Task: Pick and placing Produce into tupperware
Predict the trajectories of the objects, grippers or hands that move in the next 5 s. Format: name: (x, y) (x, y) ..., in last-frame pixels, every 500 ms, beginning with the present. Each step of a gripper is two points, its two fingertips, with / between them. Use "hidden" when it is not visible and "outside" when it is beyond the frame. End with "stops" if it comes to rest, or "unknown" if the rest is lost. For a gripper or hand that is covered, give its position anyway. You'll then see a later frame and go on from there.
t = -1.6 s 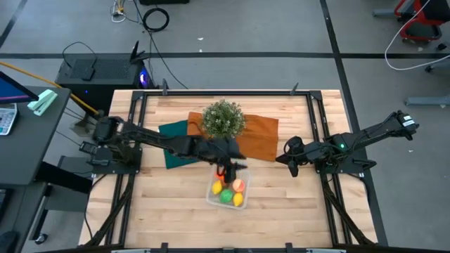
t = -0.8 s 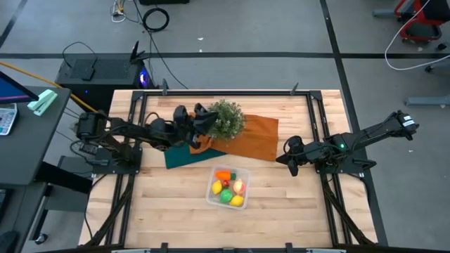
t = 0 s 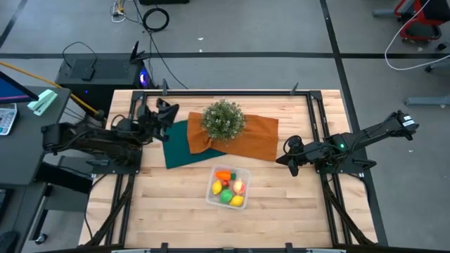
robot's left gripper: (180, 105)/(180, 106) (164, 108)/(164, 108) (158, 107)/(158, 107) (126, 106)/(126, 107) (135, 111)/(135, 111) (162, 126)/(162, 126) (174, 135)/(174, 135) stops
robot's right gripper: (276, 161)/(276, 161) (276, 161)/(276, 161) (276, 161)/(276, 161) (276, 161)/(276, 161) (276, 161)/(276, 161) (276, 161)/(276, 161) (276, 161)/(276, 161) (276, 161)/(276, 161) (276, 163)/(276, 163) (280, 145)/(280, 145) (287, 131)/(287, 131)

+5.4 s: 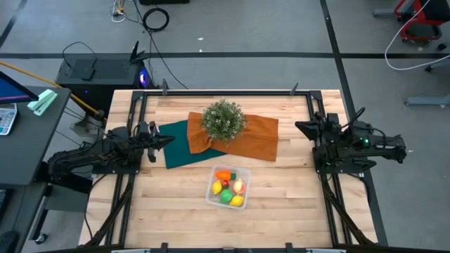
robot's right gripper: (295, 124)/(295, 124) (289, 128)/(289, 128) (287, 131)/(287, 131) (281, 137)/(281, 137) (280, 149)/(280, 149) stops

